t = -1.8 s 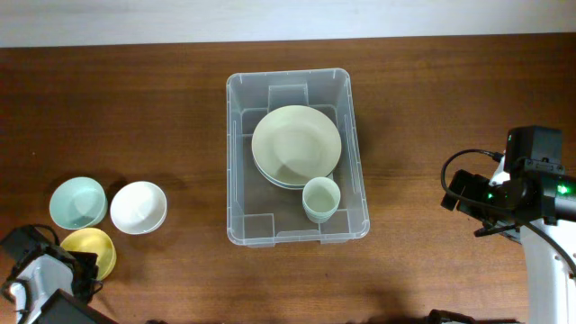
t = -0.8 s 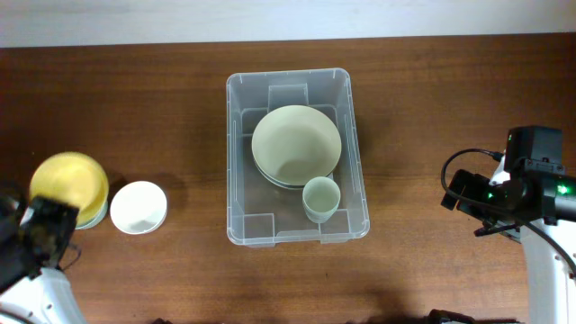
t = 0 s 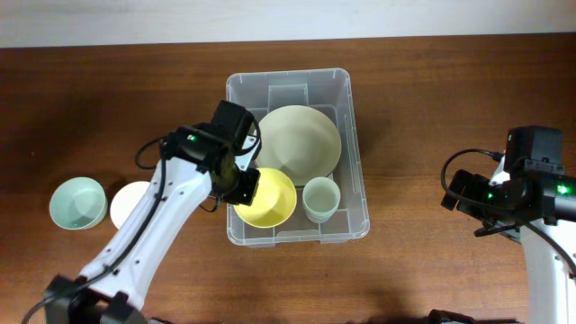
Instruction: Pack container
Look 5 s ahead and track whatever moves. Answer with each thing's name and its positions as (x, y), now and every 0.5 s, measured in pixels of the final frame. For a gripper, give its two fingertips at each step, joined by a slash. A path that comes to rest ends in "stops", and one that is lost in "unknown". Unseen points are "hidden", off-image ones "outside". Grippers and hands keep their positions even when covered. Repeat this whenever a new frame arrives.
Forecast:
yellow bowl: (265, 197) (265, 210) stops
white bowl: (139, 208) (139, 208) (139, 208) (139, 208) (139, 208) hidden hidden (263, 191) (264, 208) stops
robot's left gripper: (240, 193)/(240, 193) (231, 192)/(246, 196) (151, 153)/(180, 152) (143, 189)/(169, 183) (160, 198)/(168, 196) (162, 185)/(162, 185) (245, 170)/(245, 170) (284, 199)/(284, 199) (267, 193)/(279, 201) (228, 153)/(245, 157) (87, 173)/(109, 159)

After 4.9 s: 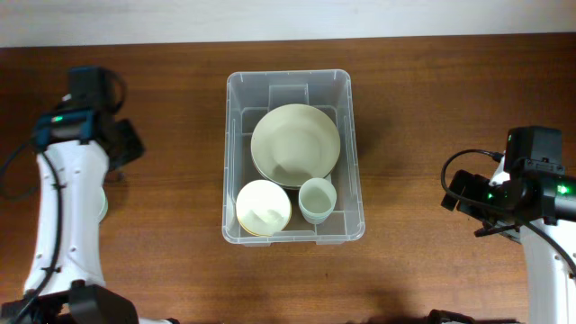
teal bowl: (78, 203) (74, 205) (73, 206) (79, 213) (120, 188) hidden hidden hidden (265, 206) stops
robot's left gripper: (105, 161)/(125, 152) (73, 209)/(96, 188) (87, 210)/(108, 192) (99, 203)/(99, 203) (124, 160)/(124, 160) (233, 176)/(233, 176) (262, 192)/(269, 194) (249, 187)/(283, 199) (278, 175)/(278, 175) (280, 189)/(280, 189) (281, 192)/(281, 192)

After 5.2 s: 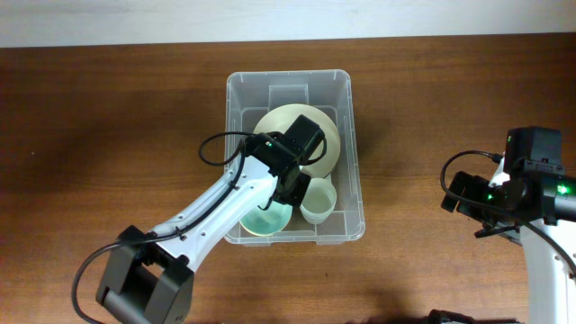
robot's left gripper: (282, 190)/(282, 190) (273, 165)/(273, 165) (256, 158)/(256, 158) (260, 178)/(260, 178) (257, 171)/(257, 171) (135, 126)/(167, 120) (92, 135)/(131, 120) (99, 136)/(137, 122) (99, 137)/(137, 122) (86, 120)/(140, 103) (92, 127)/(145, 112)
robot's right gripper: (449, 200)/(498, 223) (449, 200)/(498, 223) (449, 200)/(498, 223) (449, 200)/(498, 223) (449, 200)/(498, 223) (481, 174)/(490, 178) (398, 124)/(399, 124) (356, 118)/(356, 118) (348, 121)/(351, 120) (378, 96)/(418, 96) (434, 95)/(480, 103)

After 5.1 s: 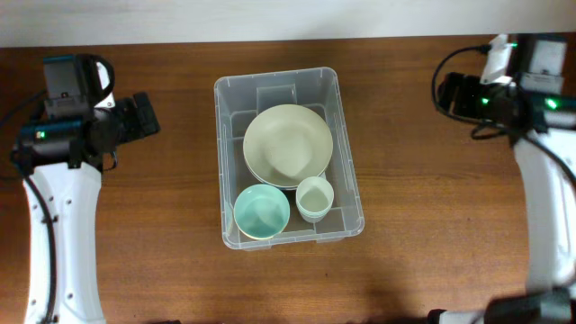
robot's left gripper: (92, 128)/(145, 113) (102, 170)/(161, 160) (104, 199)/(162, 188) (104, 199)/(162, 188) (104, 200)/(162, 189) (104, 199)/(162, 188) (104, 200)/(163, 189) (104, 200)/(163, 189) (107, 205)/(165, 194) (126, 213)/(177, 203) (126, 200)/(178, 192)
robot's right gripper: (439, 90)/(487, 98) (441, 163)/(493, 170) (437, 206)/(491, 213) (437, 206)/(490, 213) (407, 214)/(456, 210) (408, 190)/(458, 186) (401, 199)/(450, 195) stops

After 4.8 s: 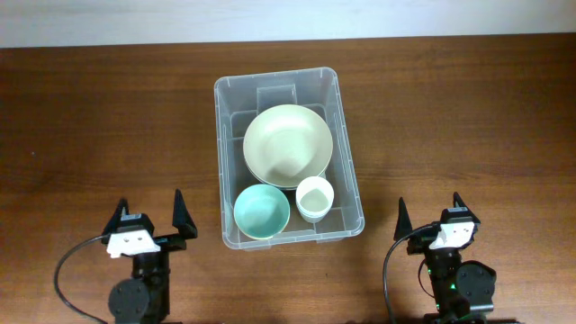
robot's left gripper: (123, 198)/(175, 190) (136, 208)/(185, 202) (139, 208)/(189, 204) (138, 207)/(188, 203) (138, 207)/(188, 203) (144, 206)/(194, 204) stops

